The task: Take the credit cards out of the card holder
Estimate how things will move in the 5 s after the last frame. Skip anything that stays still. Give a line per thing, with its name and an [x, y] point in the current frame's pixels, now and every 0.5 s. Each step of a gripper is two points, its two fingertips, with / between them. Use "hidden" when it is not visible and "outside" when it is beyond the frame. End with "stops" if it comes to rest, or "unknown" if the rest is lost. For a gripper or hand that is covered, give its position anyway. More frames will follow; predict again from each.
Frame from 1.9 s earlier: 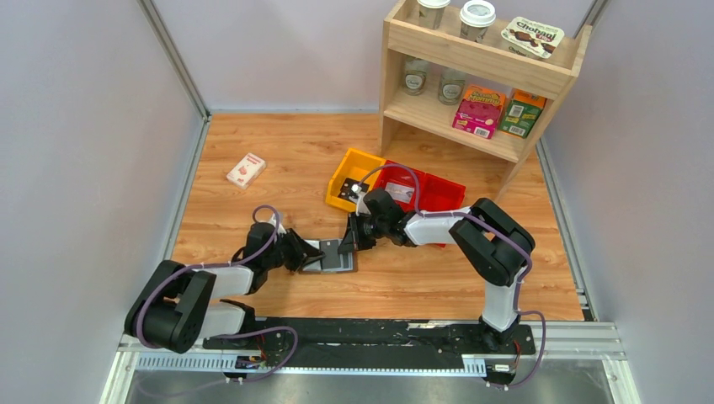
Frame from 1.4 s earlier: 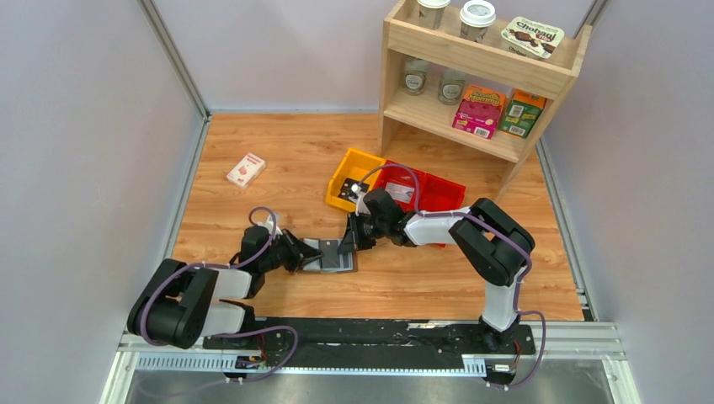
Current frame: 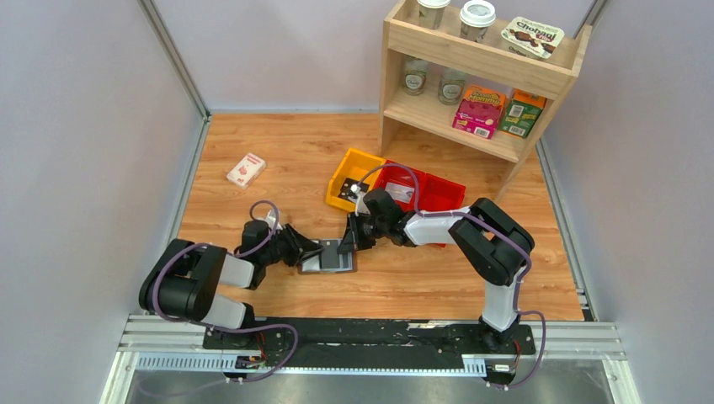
brown card holder with grey sleeves: [328, 257] [328, 256] [328, 256] [328, 256] [328, 256] [331, 256] [336, 253] [342, 252] [345, 252] stops
black credit card: [330, 253] [330, 253] [330, 253] [331, 253] [331, 252] [328, 252] [320, 254] [310, 243] [310, 220] [312, 192] [314, 185]
robot's left gripper: [320, 250]/[323, 246] [320, 245]/[320, 244] [318, 247]/[320, 243] [320, 248]/[322, 245] [324, 246]/[324, 246] [320, 246]/[320, 246] [312, 247]/[312, 247] [300, 238]/[300, 238] [298, 214]/[298, 214] [301, 188]/[301, 188] [304, 183]/[304, 183]
robot's right gripper: [340, 250]/[340, 250] [340, 250]/[340, 250] [340, 250]/[340, 250] [340, 250]/[340, 250] [341, 249]/[341, 249] [342, 248]/[342, 248] [346, 245]/[346, 245] [350, 245]/[350, 245] [345, 228]/[359, 226] [326, 202]/[336, 204] [324, 196]/[325, 197]

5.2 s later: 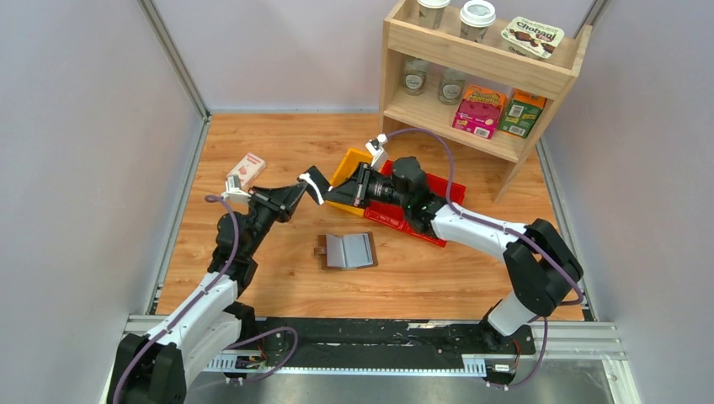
black credit card: [316, 184] [348, 171] [354, 182] [353, 188] stops
robot's left gripper: [304, 183]/[304, 183] [304, 196]/[314, 187] [290, 216]/[310, 213] [290, 218]/[311, 218] [301, 221]/[321, 220] [330, 235]/[340, 234] [325, 261]/[330, 261] [325, 264]/[330, 264] [328, 263]/[332, 263] [331, 263]/[335, 263] [309, 266]/[323, 264]
robot's right gripper: [326, 194]/[326, 194] [360, 179]/[360, 179] [364, 190]/[364, 190] [360, 187]/[362, 187] [374, 169]/[383, 165] [364, 229]/[375, 225] [354, 254]/[368, 249] [351, 252]/[368, 248] [349, 255]/[365, 251] [330, 259]/[342, 255] [321, 262]/[334, 257]

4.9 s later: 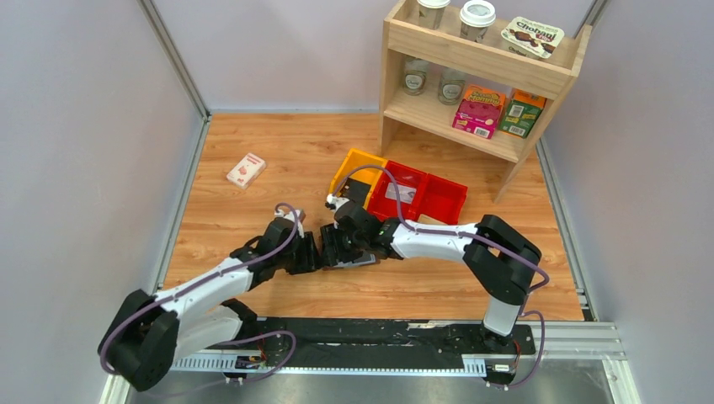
robot's left gripper: [314, 266]/[326, 264] [294, 262]/[310, 257] [321, 241]/[333, 237] [340, 245]/[351, 240] [342, 248]/[354, 242] [348, 247]/[355, 243] [349, 245]/[354, 242] [351, 243]/[354, 241] [353, 243]/[355, 241] [349, 245]/[350, 244] [345, 248]/[345, 248]
robot's right gripper: [322, 262]/[335, 258] [320, 260]/[333, 255] [356, 228]/[364, 226] [367, 237]/[373, 236] [365, 244]/[368, 243] [364, 245]/[368, 244] [364, 245]/[367, 244] [364, 244]/[367, 244] [363, 243]/[366, 243] [359, 240]/[361, 240] [355, 240]/[357, 240]

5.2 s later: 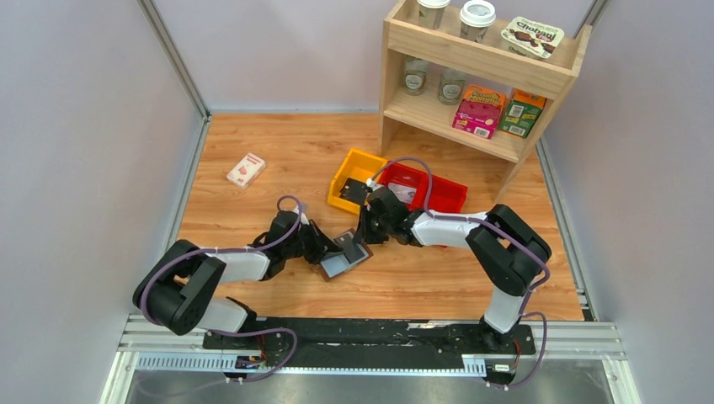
robot's left gripper: [343, 250]/[343, 250] [337, 256]/[337, 256] [339, 257]/[339, 257] [343, 254]/[343, 254] [340, 257]/[340, 257] [338, 258]/[338, 258] stops
robot's right gripper: [355, 241]/[357, 241] [358, 245]/[359, 245] [367, 252]/[371, 252] [359, 251]/[362, 250] [359, 254]/[359, 254] [360, 253]/[360, 253] [353, 247]/[354, 247] stops

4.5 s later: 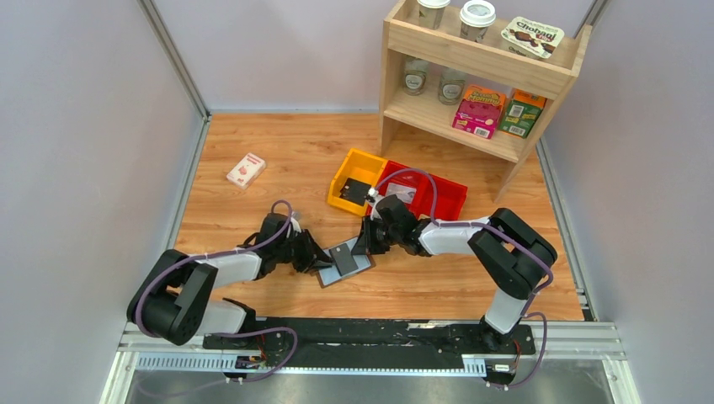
black credit card: [344, 260] [345, 259] [346, 256] [346, 254] [347, 254] [343, 254] [332, 255] [323, 250] [327, 211] [328, 197] [328, 194]
robot's left gripper: [331, 265]/[334, 262] [333, 260]/[336, 257] [336, 252]/[337, 250] [339, 253]/[340, 251] [344, 249]/[345, 247] [340, 251]/[340, 251] [329, 258]/[329, 258] [318, 250]/[318, 250] [321, 207]/[321, 207] [325, 197]/[325, 197] [325, 195]/[325, 195]
robot's right gripper: [354, 252]/[354, 252] [354, 252]/[355, 252] [354, 251]/[355, 251] [354, 251]/[355, 251] [355, 250]/[355, 250] [355, 249]/[356, 249] [358, 247]/[359, 247] [361, 239]/[371, 239] [349, 224]/[362, 227] [338, 216]/[346, 217] [340, 207]/[341, 207]

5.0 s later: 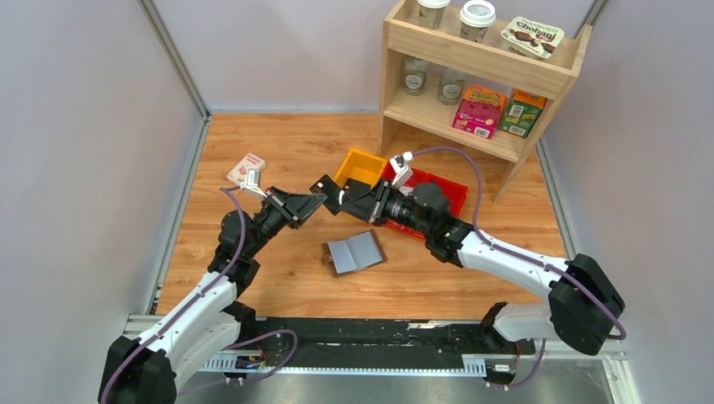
black credit card: [328, 194] [339, 186] [346, 184] [351, 186] [353, 189] stops
robot's left gripper: [325, 195]/[325, 195] [325, 205]/[327, 200] [308, 215]/[324, 210] [297, 235]/[319, 230] [301, 237]/[323, 233] [323, 240]/[334, 237] [335, 253]/[341, 252] [330, 266]/[335, 266] stops
robot's right gripper: [340, 207]/[341, 207] [349, 198]/[349, 198] [361, 179]/[361, 179] [357, 191]/[357, 191] [362, 179]/[372, 176] [362, 209]/[377, 205] [363, 245]/[378, 242] [362, 253]/[376, 249] [363, 254]/[372, 252] [351, 253]/[367, 248] [349, 251]/[373, 243]

